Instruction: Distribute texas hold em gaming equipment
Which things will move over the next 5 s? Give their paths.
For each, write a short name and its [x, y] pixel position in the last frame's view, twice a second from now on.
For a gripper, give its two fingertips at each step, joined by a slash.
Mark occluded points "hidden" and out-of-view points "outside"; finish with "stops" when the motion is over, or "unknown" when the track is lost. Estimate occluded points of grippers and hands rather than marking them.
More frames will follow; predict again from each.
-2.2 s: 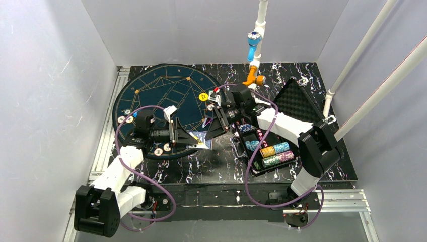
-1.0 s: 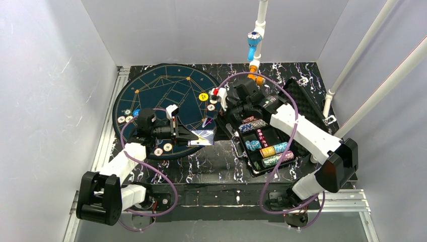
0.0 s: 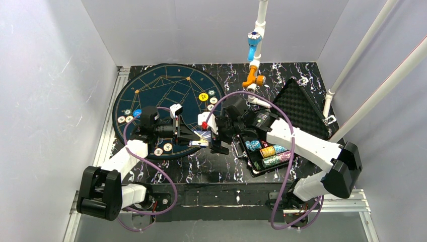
playing card box with deck: [202, 138] [203, 139] [204, 139] [206, 137] [207, 135] [208, 129] [209, 126] [210, 128] [211, 127] stops
left gripper: [201, 138]/[199, 141] [201, 137]/[200, 140] [202, 138]/[201, 141] [203, 136]/[202, 139] [204, 133]/[202, 136] [205, 128]/[204, 131] [206, 124]/[204, 128] [206, 127]/[205, 131] [207, 128]/[206, 131] [210, 130]/[208, 132] [211, 129]/[210, 132]
right gripper: [211, 134]/[211, 151] [209, 133]/[209, 149] [207, 133]/[207, 148] [211, 131]/[210, 145] [220, 126]/[222, 130] [213, 130]/[216, 132] [214, 126]/[216, 129] [214, 126]/[217, 129] [215, 125]/[218, 128] stops

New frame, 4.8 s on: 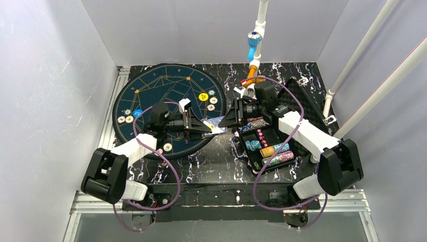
playing card box with deck: [214, 126] [215, 129] [217, 132] [218, 134] [218, 135] stops
right gripper: [218, 124]/[220, 127] [218, 128]/[221, 130] [221, 130]/[223, 132] [222, 133]/[225, 135] [223, 134]/[225, 136] stops

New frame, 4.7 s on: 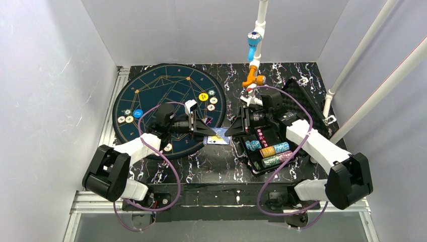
left gripper: [216, 134]/[215, 136] [216, 136]/[214, 139] [214, 141]/[213, 143] [213, 141]/[212, 144] [212, 140]/[211, 144] [212, 140]/[210, 144] [211, 140]/[210, 144] [210, 141]/[209, 144] [207, 143]/[205, 146] [205, 141]/[203, 144] [204, 143]/[202, 145]
right gripper: [224, 134]/[226, 136] [226, 134]/[229, 137] [227, 134]/[226, 148] [217, 136]/[214, 152] [213, 136]/[209, 154] [212, 136]/[209, 152] stops

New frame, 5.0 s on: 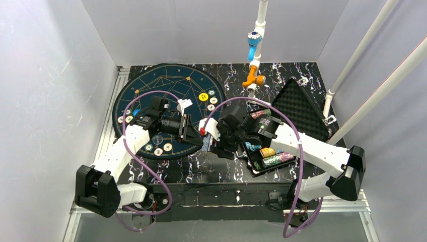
blue-backed playing card: [210, 142] [209, 142] [208, 142] [204, 141] [197, 137] [166, 128] [140, 126] [131, 124] [129, 117] [129, 106] [135, 102]
left gripper: [204, 143]/[202, 145] [205, 142]/[204, 144] [205, 141]/[203, 143] [202, 140]/[200, 142] [192, 137]/[191, 139] [161, 127]/[160, 129] [136, 125]/[135, 127] [129, 122]/[127, 124] [127, 116]/[126, 117] [127, 105]/[125, 107] [131, 101]/[130, 102]

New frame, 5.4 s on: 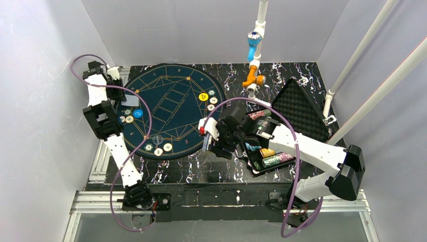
playing card box with deck: [213, 142] [215, 141] [217, 139] [217, 138] [217, 138] [217, 138] [217, 138] [217, 138] [219, 138] stops
blue-backed playing card: hidden hidden hidden hidden hidden hidden [212, 138] [210, 138] [206, 136] [194, 120] [190, 97]
left gripper: [127, 100]/[125, 101] [135, 88]/[132, 93] [171, 99]/[168, 104] [207, 130]/[204, 135] [207, 132]/[204, 137] [210, 135]/[207, 140] [210, 139]/[208, 141] [210, 137]/[208, 139] [202, 136]/[201, 138] [188, 120]/[187, 122] [186, 97]/[185, 98]
right gripper: [213, 135]/[210, 150] [215, 134]/[212, 149] [219, 131]/[215, 147] [220, 131]/[216, 146] [220, 131]/[216, 146] [220, 131]/[216, 146] [220, 131]/[216, 146] [220, 131]/[216, 146] [221, 130]/[217, 146] [222, 129]/[218, 145] [223, 127]/[219, 143]

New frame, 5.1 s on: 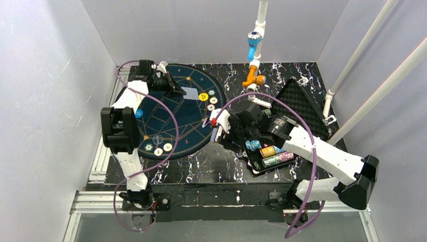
blue-backed playing card: [190, 94] [199, 89] [203, 85] stops
blue-backed playing card: hidden hidden hidden hidden hidden hidden hidden [206, 133] [201, 132] [183, 131] [181, 141]
left gripper: [186, 93]/[185, 94] [196, 89]/[194, 91] [199, 86]/[197, 89] [190, 74]/[194, 81] [197, 114]/[195, 119] [200, 123]/[198, 127] [202, 127]/[200, 130] [204, 130]/[203, 132] [197, 132]/[195, 134] [178, 130]/[177, 132] [175, 138]/[174, 140]

